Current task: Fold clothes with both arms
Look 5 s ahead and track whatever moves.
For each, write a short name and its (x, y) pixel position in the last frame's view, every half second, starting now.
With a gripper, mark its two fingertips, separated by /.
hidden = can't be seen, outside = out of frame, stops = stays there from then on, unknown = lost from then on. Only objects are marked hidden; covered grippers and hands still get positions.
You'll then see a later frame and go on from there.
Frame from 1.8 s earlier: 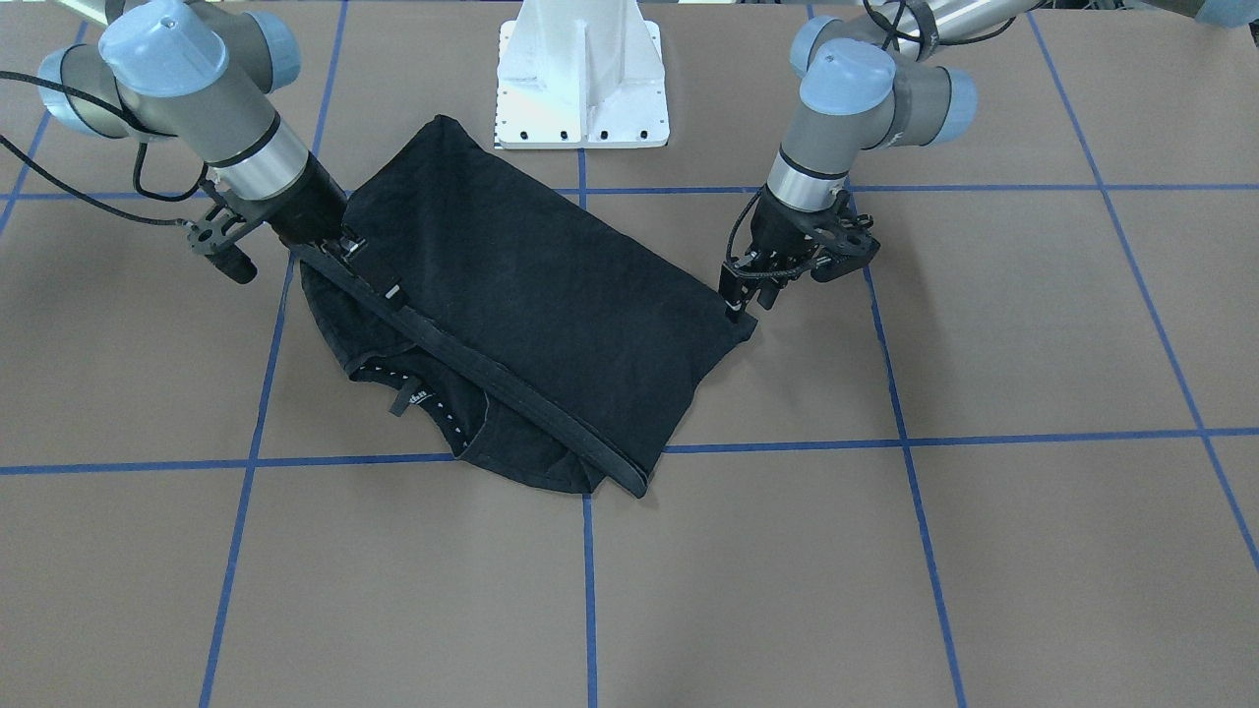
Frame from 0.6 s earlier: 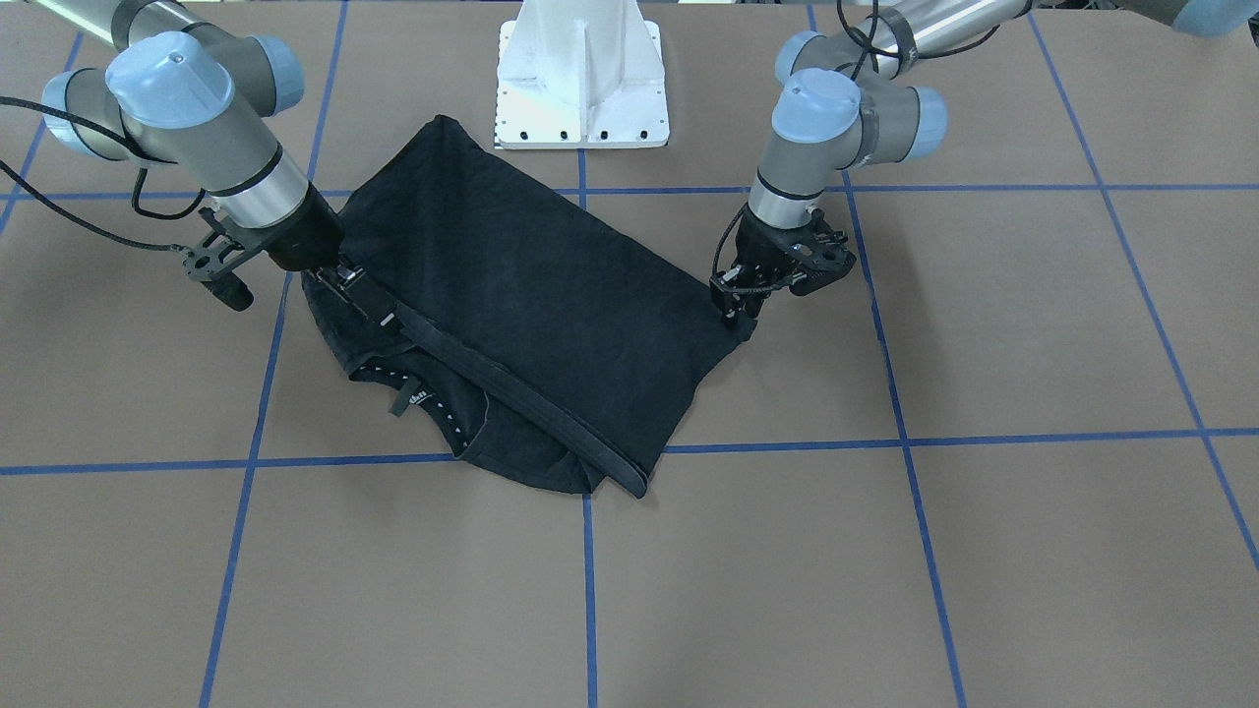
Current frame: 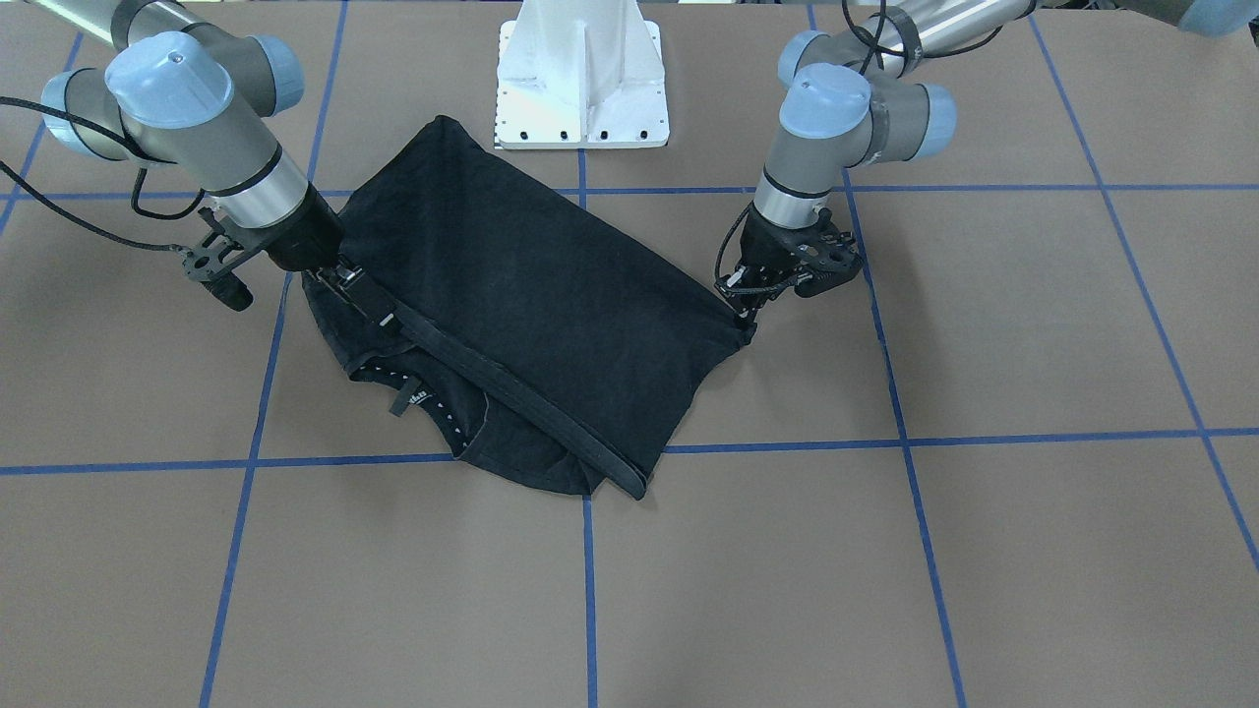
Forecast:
black T-shirt: (523, 311) (557, 351) (578, 396) (587, 426) (591, 438) (596, 450) stops
robot's left gripper: (739, 325)/(739, 325) (775, 387)/(775, 387) (767, 530)/(766, 530) (749, 633)/(747, 633) (831, 605)/(784, 617) (877, 524)/(809, 531) (902, 487)/(838, 493) (909, 478)/(847, 484) stops
robot's right gripper: (395, 332)/(355, 302) (394, 332)/(355, 302) (393, 333)/(353, 302) (398, 331)/(358, 301) (462, 308)/(417, 283) (527, 245)/(471, 233) (530, 220)/(491, 225) (513, 213)/(484, 221) (505, 224)/(477, 233) (516, 232)/(490, 242) (513, 245)/(499, 250)

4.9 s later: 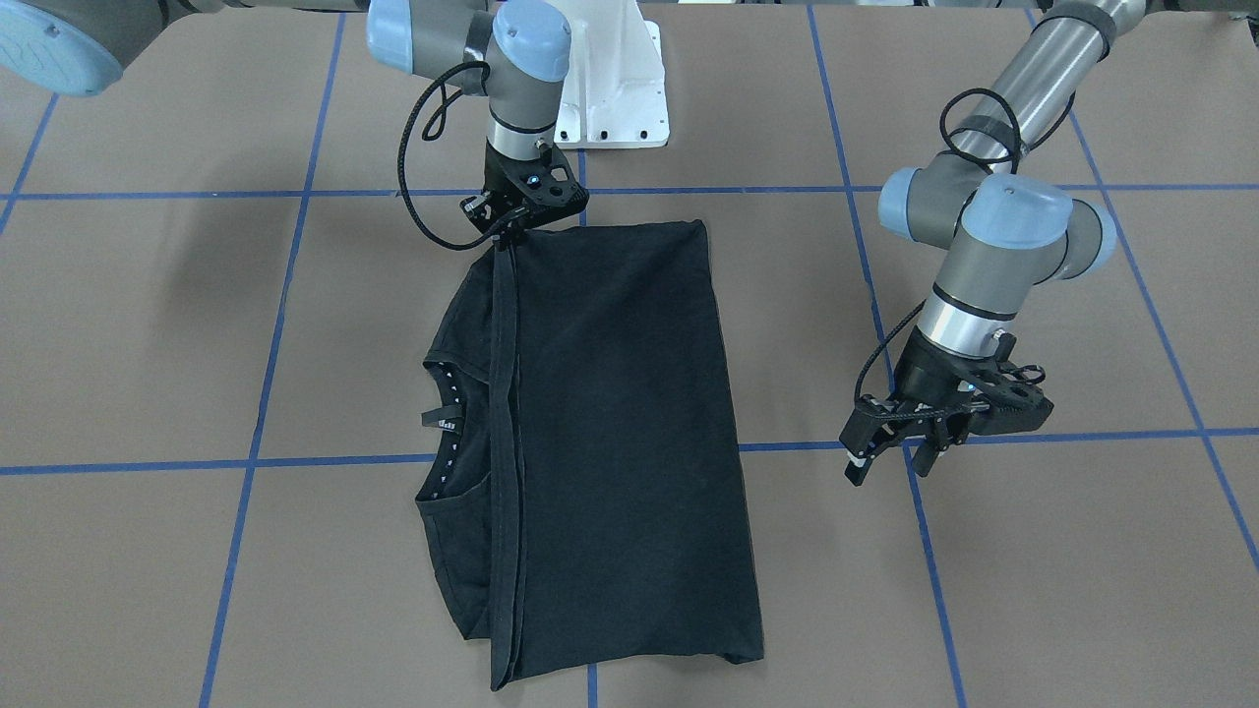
black T-shirt: (596, 450) (596, 450) (586, 439) (575, 425) (565, 413) stops
robot's right gripper: (517, 242)/(497, 249) (502, 252)/(502, 252) (468, 245)/(467, 245) (447, 227)/(446, 227) (451, 227)/(443, 227) (486, 230)/(432, 219) (492, 250)/(450, 226) (488, 255)/(456, 231) (481, 256)/(448, 230) stops

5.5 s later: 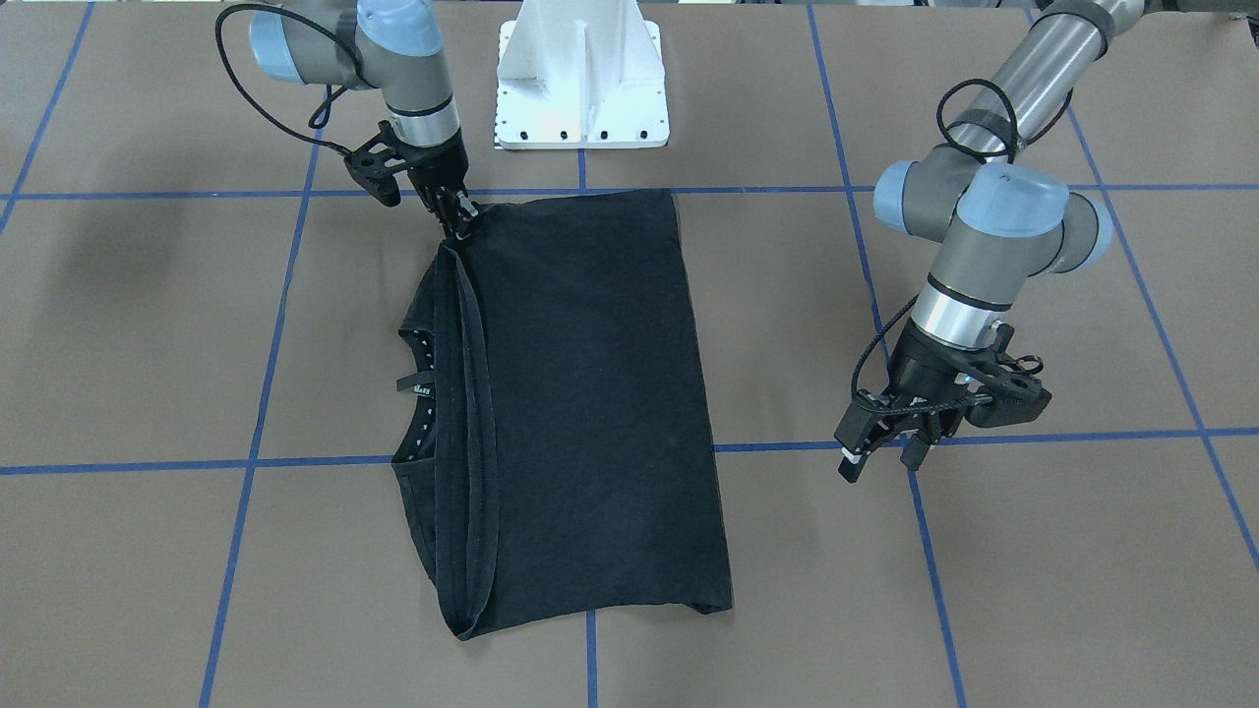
robot's left gripper: (905, 469)/(848, 478) (898, 461)/(842, 471) (806, 352)/(765, 353) (721, 244)/(688, 244) (694, 204)/(663, 208) (684, 194)/(654, 199) (680, 193)/(653, 199) (675, 192)/(652, 197) (672, 192)/(652, 197) (664, 195)/(656, 196) (656, 189)/(655, 189)

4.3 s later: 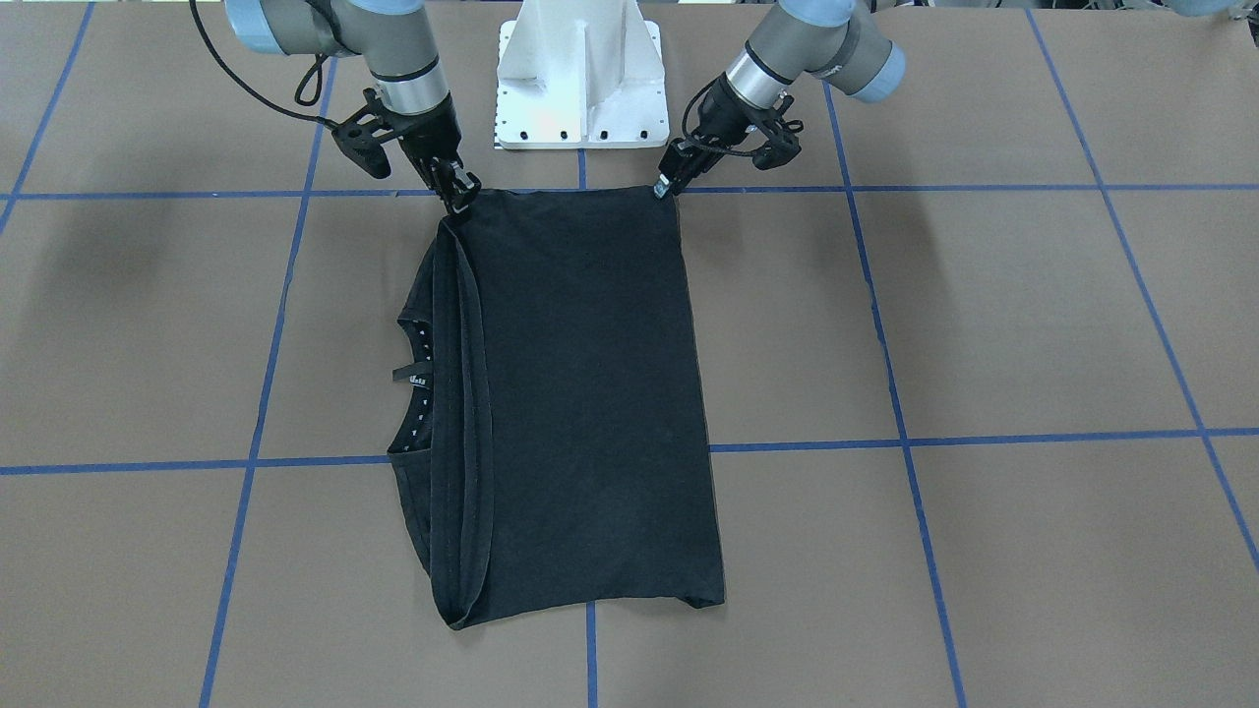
black T-shirt: (561, 407) (561, 402) (562, 398) (559, 373) (556, 357) (558, 398) (559, 424) (561, 444) stops
robot's left gripper: (668, 194)/(654, 197) (658, 193)/(657, 193) (647, 167)/(646, 167) (647, 116)/(646, 116) (662, 147)/(661, 147) (693, 260)/(693, 260) (705, 348)/(705, 348) (758, 513)/(740, 524) (817, 545)/(776, 570) (882, 485)/(830, 487) (956, 442)/(901, 433)
robot's right gripper: (462, 223)/(460, 222) (463, 223)/(461, 222) (463, 217)/(462, 216) (451, 176)/(449, 175) (439, 204)/(438, 203) (436, 279)/(434, 277) (441, 362)/(439, 360) (463, 528)/(440, 506) (447, 581)/(389, 536) (487, 462)/(437, 430) (551, 366)/(549, 365)

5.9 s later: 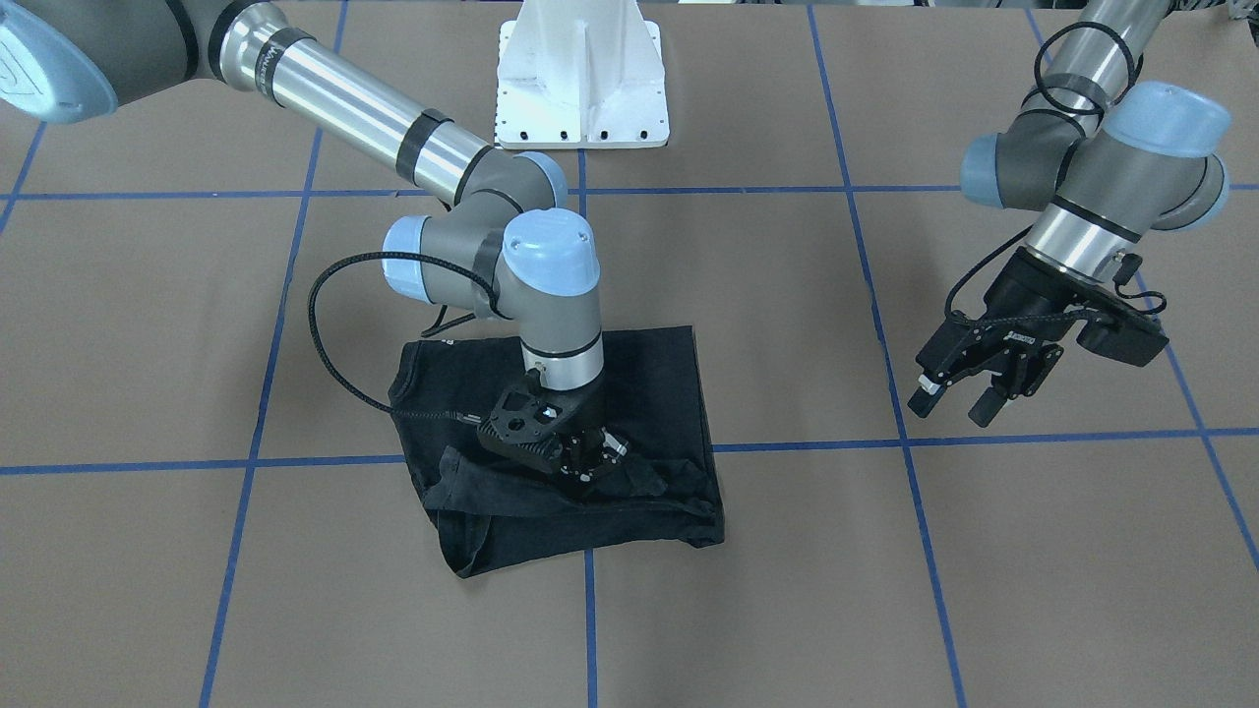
robot's right gripper: (580, 489)/(580, 489) (586, 576)/(586, 576) (542, 513)/(542, 513) (522, 435)/(522, 435) (516, 488)/(516, 488) (469, 576)/(469, 576) (512, 529)/(512, 529) (558, 432)/(558, 432) (586, 447)/(586, 447) (602, 477)/(602, 477) (629, 542)/(629, 542)

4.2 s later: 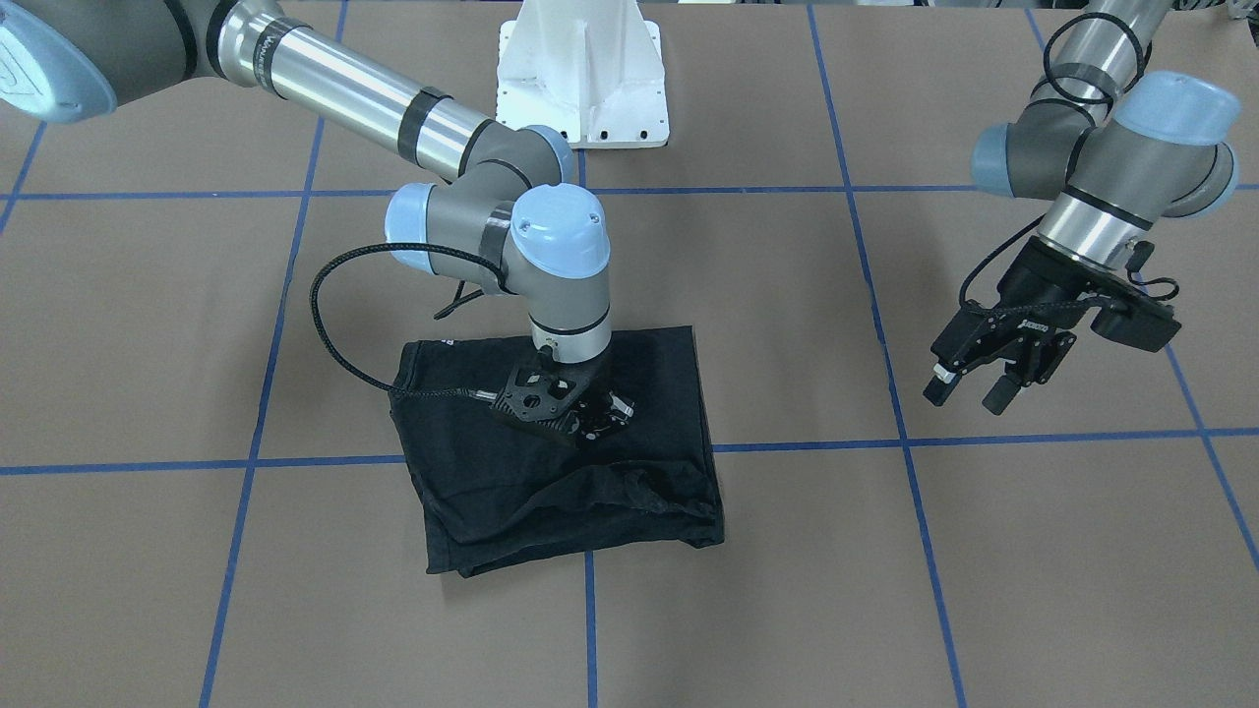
robot's left gripper: (987, 411)/(932, 402) (986, 410)/(931, 401) (987, 410)/(932, 400) (991, 407)/(937, 398) (998, 407)/(941, 396) (1068, 399)/(1002, 380) (1213, 365)/(1138, 336) outside/(1257, 299) outside outside outside/(1257, 211)
robot's right gripper: (588, 457)/(588, 457) (615, 505)/(615, 505) (641, 558)/(641, 558) (670, 549)/(670, 549) (616, 481)/(616, 480) (432, 455)/(401, 449) (143, 436)/(91, 429) outside outside outside outside

